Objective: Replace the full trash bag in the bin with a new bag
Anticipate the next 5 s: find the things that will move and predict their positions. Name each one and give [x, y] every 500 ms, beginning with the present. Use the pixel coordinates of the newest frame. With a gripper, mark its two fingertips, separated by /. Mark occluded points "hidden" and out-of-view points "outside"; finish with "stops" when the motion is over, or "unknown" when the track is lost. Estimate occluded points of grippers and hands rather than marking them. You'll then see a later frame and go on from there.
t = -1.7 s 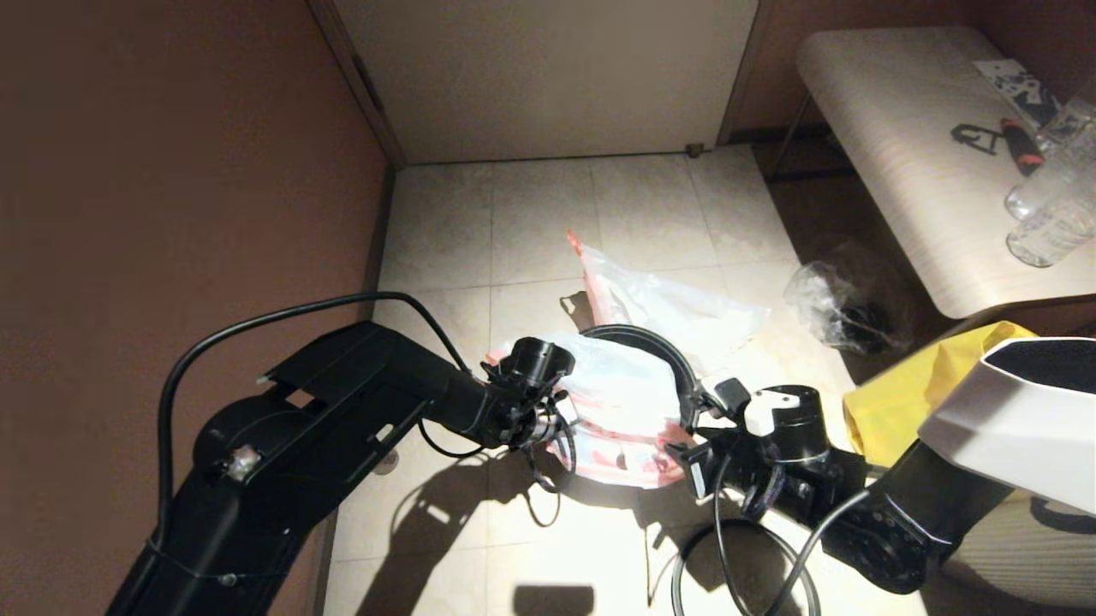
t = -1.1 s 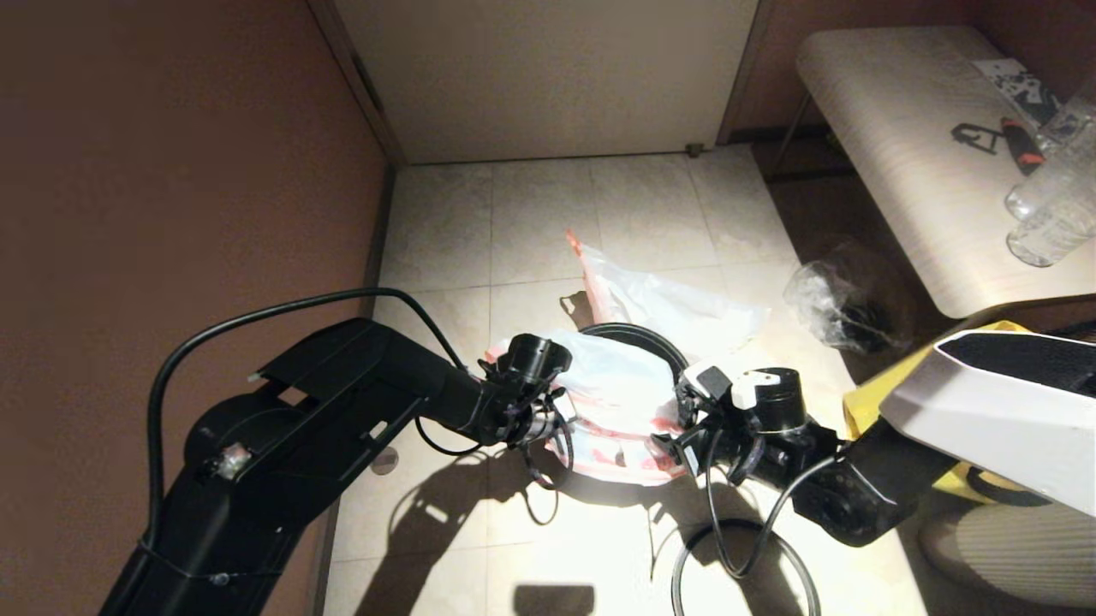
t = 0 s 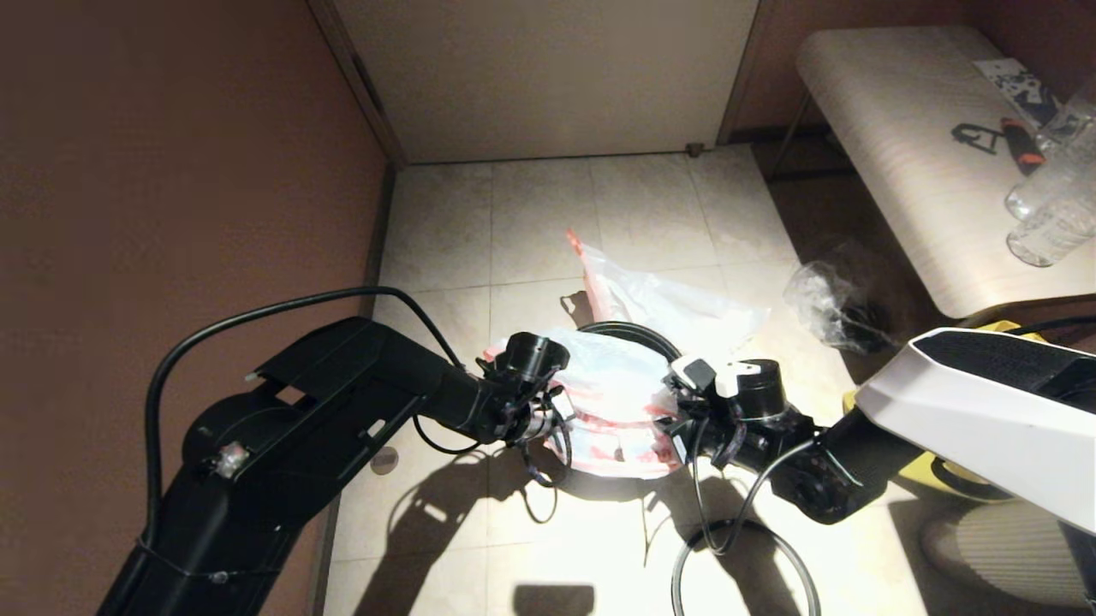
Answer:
white bag with red print: [606, 404] [616, 401] [620, 403] [620, 404] [622, 403] [623, 406] [621, 407] [619, 407] [618, 407] [624, 401] [627, 394]
robot's right gripper: [660, 416]/[680, 403] [709, 389]/[709, 388] [712, 417]/[713, 417] [692, 411]/[693, 411] [692, 417]/[717, 410] [691, 424]/[733, 404] [655, 409]/[699, 376] [632, 422]/[676, 381] [636, 418]/[665, 390] [655, 377]/[656, 377] [678, 332]/[679, 331]

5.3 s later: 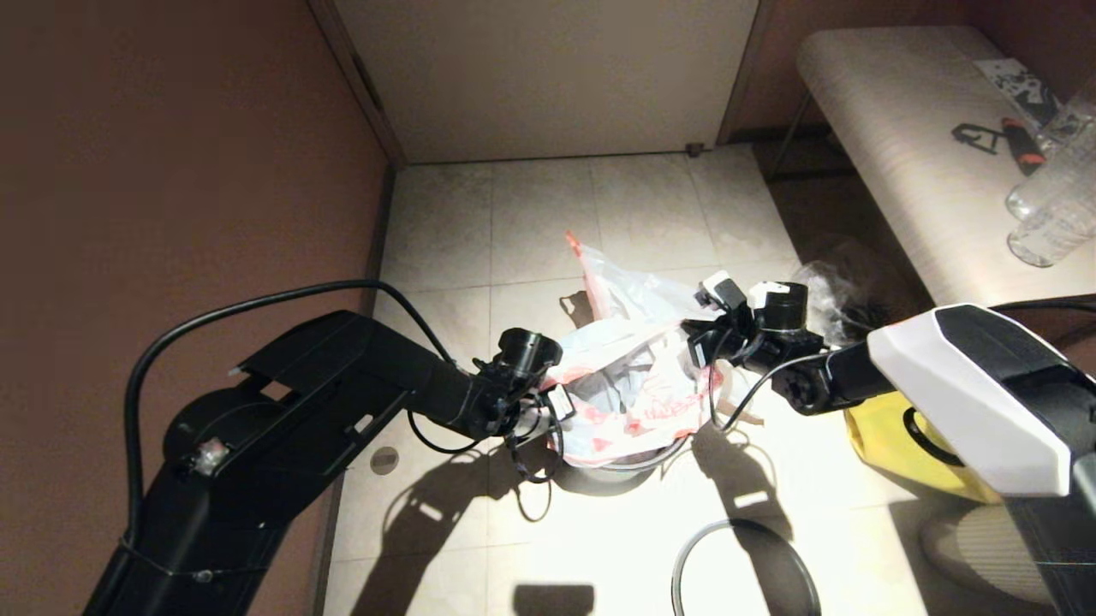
white bag with red print: [627, 390] [628, 393] [628, 397] [633, 394] [633, 391] [629, 390] [630, 392] [632, 395] [633, 399] [639, 404] [646, 410]
round black trash bin: [620, 404] [622, 405] [625, 409] [627, 406] [626, 403] [623, 401] [625, 402] [626, 406] [628, 411] [632, 417] [638, 423]
robot's right gripper: [685, 322]/[686, 321] [687, 343]/[687, 343] [677, 364]/[702, 350] [689, 360]/[724, 343] [698, 374]/[739, 354] [692, 378]/[738, 355] [691, 358]/[735, 336] [664, 353]/[666, 352] [638, 374]/[638, 373] [626, 361]/[627, 360] [627, 347]/[628, 346]

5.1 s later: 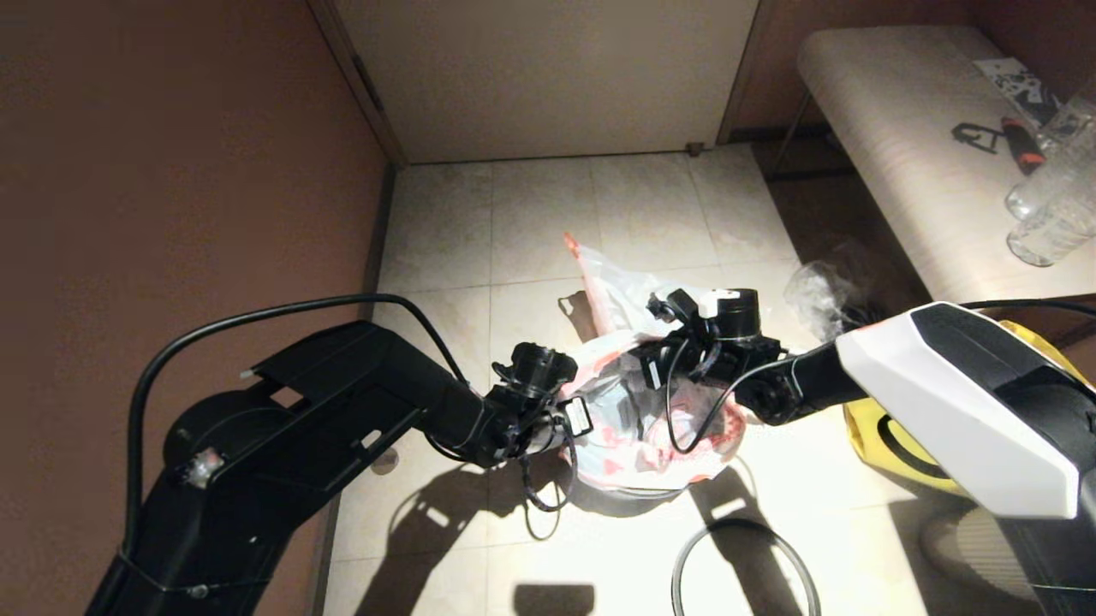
robot's right gripper: [630, 344]/[631, 344] [636, 324]/[637, 324] [663, 321]/[664, 320] [676, 343]/[677, 342] [691, 356]/[691, 355] [710, 366]/[711, 365] [712, 346]/[713, 346] [655, 355]/[655, 355] [628, 376]/[628, 375] [620, 362]/[621, 362] [620, 364]/[621, 363]

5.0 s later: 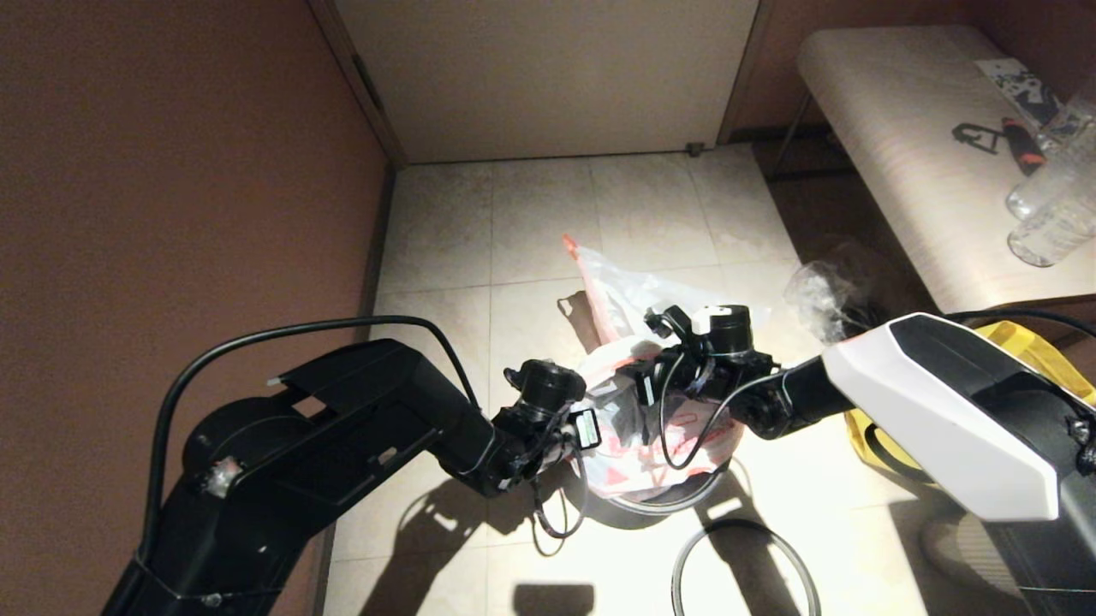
white bag with red print: [654, 418] [656, 421] [655, 420] [653, 418] [653, 416] [649, 413] [640, 407] [632, 402] [627, 402] stops
round black trash bin: [647, 435] [649, 436] [650, 437] [650, 438] [649, 435] [643, 428] [635, 421] [628, 416] stops
robot's left gripper: [577, 426]/[584, 425] [577, 428]/[584, 426] [579, 431]/[586, 430] [579, 431]/[586, 430] [576, 422]/[583, 421] [572, 416]/[579, 415] [562, 405]/[572, 403] [547, 408]/[587, 397] [533, 397]/[586, 385] [504, 363]/[530, 352] [523, 364]/[523, 364]
robot's right gripper: [620, 364]/[621, 363] [630, 341]/[631, 340] [636, 328]/[637, 327] [653, 335]/[654, 334] [679, 346]/[680, 346] [688, 352]/[688, 352] [704, 328]/[705, 328] [710, 343]/[711, 343] [711, 379]/[713, 379] [704, 416]/[706, 416] [651, 418]/[683, 430]

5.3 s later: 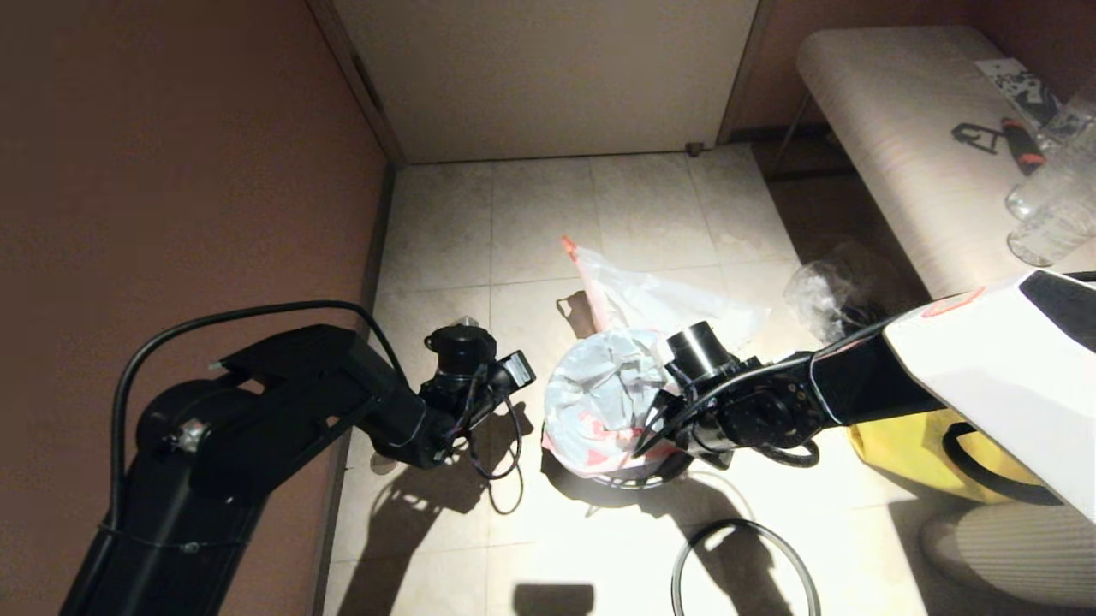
white bag with red print: [620, 402] [620, 402] [622, 403] [623, 408] [623, 414] [617, 391] [611, 368] stops
round black trash bin: [620, 416] [620, 416] [620, 416] [621, 416] [622, 418] [616, 398] [610, 378] stops
robot's right gripper: [647, 419]/[691, 443] [654, 425]/[690, 445] [678, 439]/[679, 439] [693, 470]/[694, 471] [681, 488]/[682, 488] [674, 451]/[675, 451] [681, 420]/[682, 421] [674, 415]/[707, 429] [699, 399]/[731, 414] [719, 392]/[720, 393] [707, 388]/[708, 388]

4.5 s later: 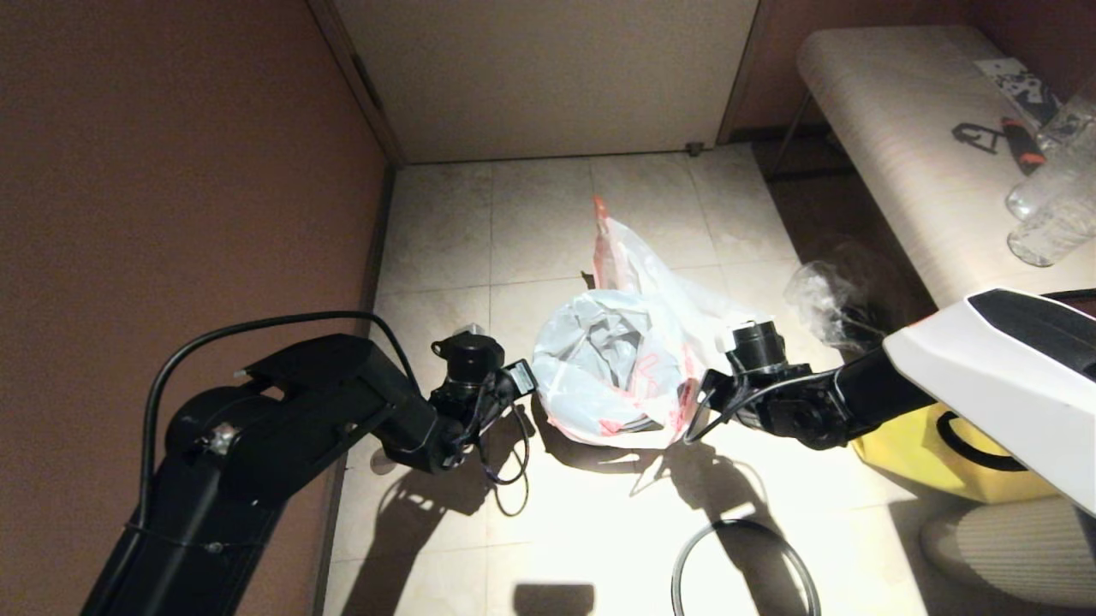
robot's left gripper: [521, 371]/[522, 370] [521, 370]/[522, 370] [521, 371]/[522, 370] [523, 372]/[523, 372] [521, 370]/[522, 370] [561, 357]/[562, 357] [608, 338]/[609, 339] [611, 392]/[612, 392] [616, 381]/[617, 382] [594, 366]/[595, 367] [533, 417]/[534, 417]
robot's right gripper: [719, 394]/[720, 394] [707, 388]/[708, 388] [693, 386]/[694, 386] [705, 381]/[706, 381] [731, 379]/[732, 380] [757, 413]/[758, 413] [779, 436]/[781, 437] [788, 421]/[789, 422] [790, 420]/[791, 420] [756, 390]/[767, 392] [686, 380]/[732, 384]

